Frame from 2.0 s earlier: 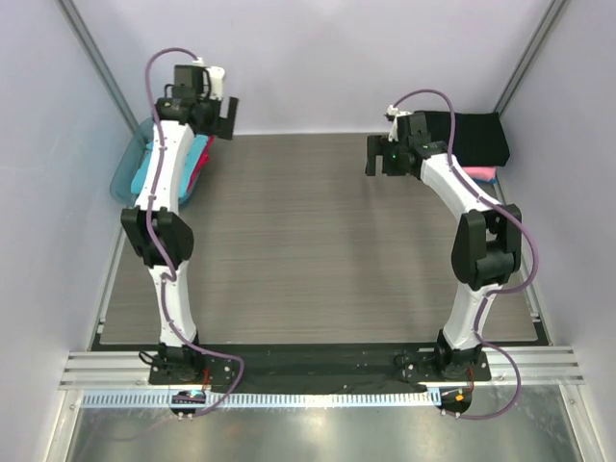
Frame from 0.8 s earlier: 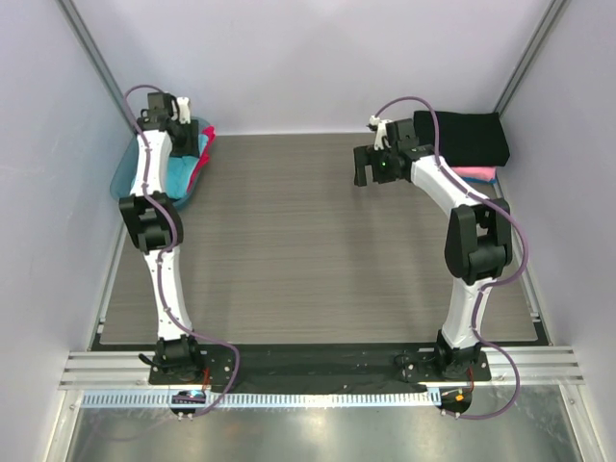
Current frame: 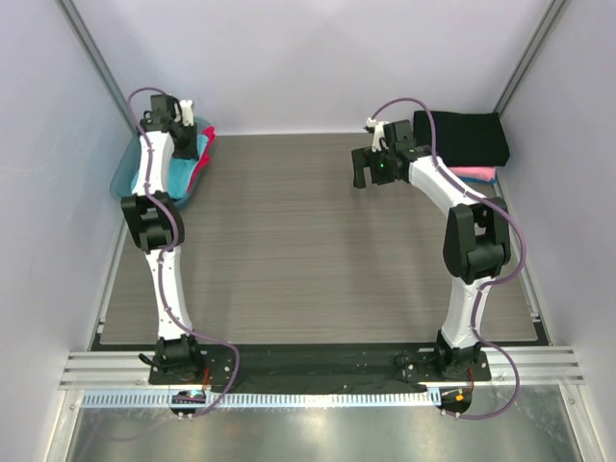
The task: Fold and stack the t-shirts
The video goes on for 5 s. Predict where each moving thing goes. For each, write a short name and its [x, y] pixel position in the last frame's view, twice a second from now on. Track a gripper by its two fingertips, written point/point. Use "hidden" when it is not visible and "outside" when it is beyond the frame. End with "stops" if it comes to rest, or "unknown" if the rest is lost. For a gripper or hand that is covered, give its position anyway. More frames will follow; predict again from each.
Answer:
turquoise t-shirt: [171, 167] [170, 166] [165, 124] [224, 152] [284, 181] [334, 205] stops
robot's left gripper: [194, 158]/[199, 158] [193, 156]/[193, 156] [161, 86]/[161, 86] [250, 59]/[250, 59] [282, 179]/[285, 180] [258, 206]/[266, 209] [231, 216]/[240, 217] [233, 217]/[241, 217] [236, 204]/[245, 204] [237, 205]/[246, 205] [237, 210]/[246, 210]
robot's right gripper: [355, 185]/[383, 179] [354, 185]/[382, 176] [346, 150]/[373, 141] [366, 150]/[394, 143] [394, 162]/[423, 157] [339, 193]/[349, 177] [317, 210]/[320, 197] [317, 204]/[317, 203] [310, 172]/[311, 172] [308, 191]/[312, 182] [310, 195]/[310, 194]

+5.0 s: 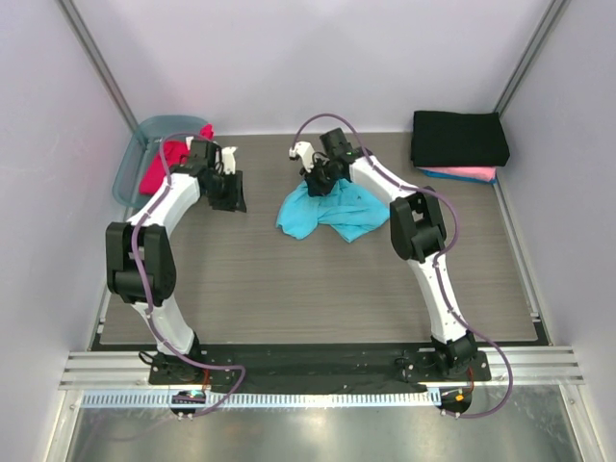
turquoise t-shirt: [334, 205] [337, 195] [315, 118] [329, 173] [331, 185] [332, 186] [330, 200] [337, 229] [341, 257] [344, 250] [344, 250]
robot's left gripper: [237, 210]/[246, 209] [237, 205]/[246, 205] [237, 199]/[246, 199] [262, 199]/[272, 203] [274, 232]/[284, 237] [283, 234]/[283, 234] [246, 205]/[246, 205] [231, 233]/[231, 233] [256, 188]/[266, 197] [238, 229]/[250, 234] [236, 251]/[247, 256]
robot's right gripper: [310, 195]/[310, 194] [304, 155]/[304, 155] [335, 19]/[335, 19] [335, 69]/[336, 69] [352, 115]/[352, 115] [360, 113]/[361, 113] [399, 135]/[399, 135] [415, 193]/[416, 193] [407, 194]/[407, 194] [401, 189]/[401, 189] [399, 188]/[399, 188]

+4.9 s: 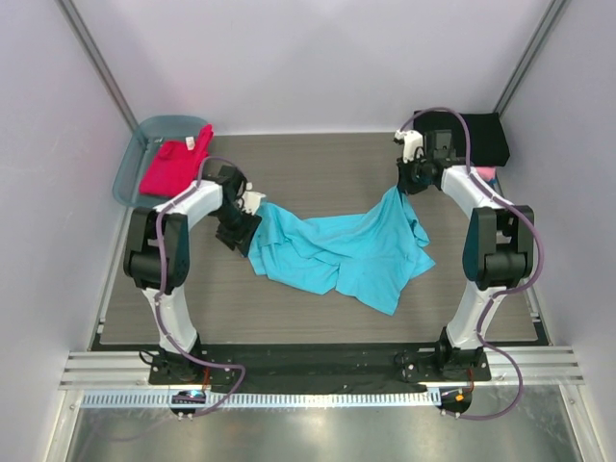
turquoise t-shirt: [344, 250] [344, 250] [344, 250] [343, 250] [343, 250] [343, 250] [343, 250] [343, 250] [343, 250] [342, 249] [326, 221]
robot's left gripper: [236, 250]/[247, 255] [237, 252]/[247, 256] [240, 252]/[248, 256] [248, 255]/[250, 256] [238, 239]/[238, 239] [243, 212]/[243, 212] [241, 222]/[241, 222] [241, 223]/[241, 223] [242, 227]/[242, 227] [241, 226]/[241, 226] [214, 168]/[214, 168]
robot's right gripper: [399, 189]/[399, 189] [399, 189]/[399, 188] [398, 190]/[398, 190] [398, 190]/[398, 190] [401, 191]/[419, 182] [400, 234]/[405, 217] [393, 300]/[389, 286] [393, 322]/[386, 308] [390, 318]/[384, 306] [388, 304]/[388, 304] [404, 162]/[404, 162]

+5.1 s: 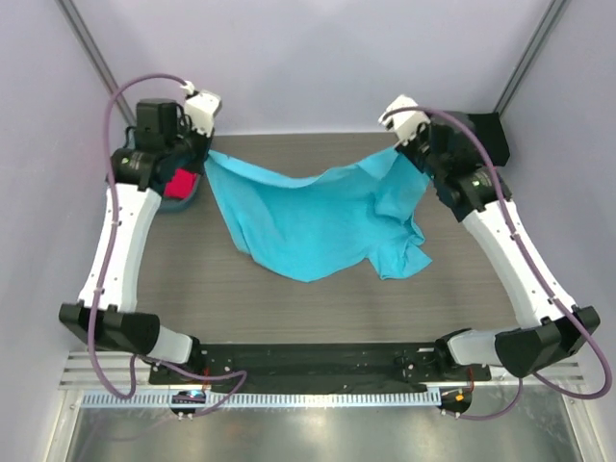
turquoise t-shirt: [322, 215] [346, 188] [344, 240] [326, 281] [326, 263] [327, 225] [327, 223] [327, 222] [327, 229] [327, 238] [327, 245]
robot's left gripper: [206, 156]/[206, 156] [155, 159]/[155, 159] [110, 162]/[110, 162] [189, 175]/[189, 175] [235, 180]/[235, 180] [238, 146]/[238, 146] [240, 153]/[240, 153] [237, 145]/[237, 145] [235, 157]/[235, 157] [228, 166]/[228, 166] [228, 180]/[228, 180]
robot's right gripper: [418, 141]/[418, 141] [506, 104]/[507, 103] [589, 142]/[590, 142] [451, 146]/[451, 146] [407, 181]/[407, 180] [398, 139]/[398, 138] [400, 142]/[400, 141] [404, 134]/[404, 134] [411, 155]/[411, 155] [409, 190]/[409, 189] [406, 215]/[406, 215]

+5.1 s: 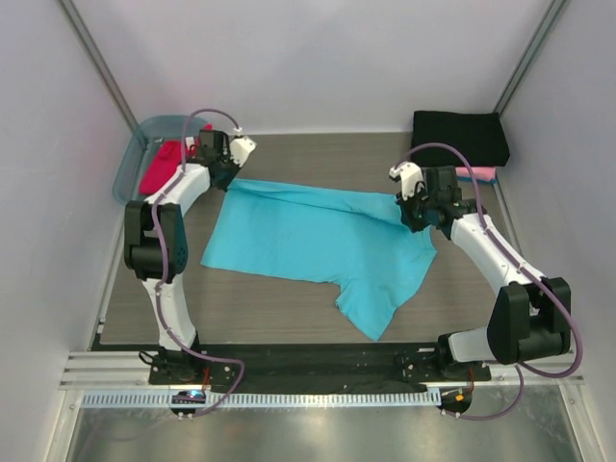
turquoise t-shirt: [327, 245] [327, 245] [327, 245] [327, 245] [327, 245] [327, 245] [327, 245] [328, 241] [328, 237] [327, 233] [323, 227]
robot's left gripper: [226, 182]/[227, 182] [215, 173]/[221, 178] [231, 199]/[234, 201] [230, 202]/[233, 204] [232, 203]/[235, 205] [230, 205]/[233, 207] [230, 201]/[233, 203] [235, 196]/[239, 198] [233, 197]/[237, 199] [227, 196]/[230, 197] [219, 193]/[223, 195]
robot's right gripper: [404, 220]/[404, 220] [395, 229]/[403, 223] [385, 222]/[395, 216] [378, 218]/[387, 213] [379, 220]/[382, 218] [374, 221]/[374, 220] [365, 240]/[371, 235] [398, 207]/[405, 204] [421, 204]/[428, 203] [418, 184]/[425, 182] [410, 182]/[417, 179]

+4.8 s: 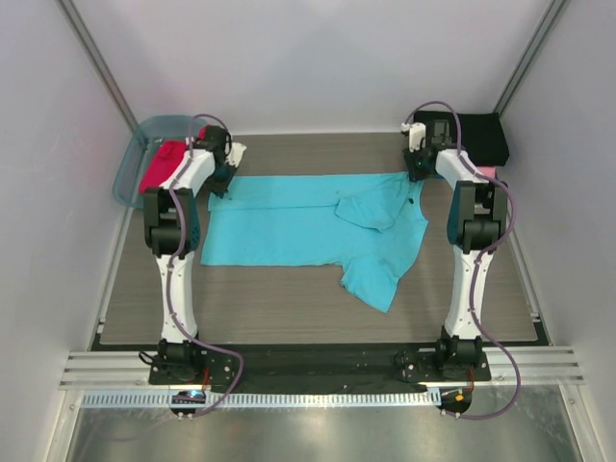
robot's left gripper: [220, 195]/[222, 196] [232, 187]/[236, 189] [229, 239]/[232, 241] [228, 242]/[231, 244] [228, 242]/[231, 244] [227, 242]/[231, 243] [228, 242]/[231, 243] [229, 241]/[231, 242] [225, 233]/[228, 235] [215, 228]/[223, 231] [207, 234]/[217, 236]
robot's right gripper: [410, 179]/[417, 177] [414, 183]/[423, 178] [381, 225]/[388, 219] [380, 226]/[387, 221] [377, 230]/[384, 224] [379, 233]/[385, 227] [383, 230]/[384, 229] [387, 230]/[389, 229] [393, 234]/[399, 227] [390, 303]/[392, 286] [385, 322]/[383, 304]

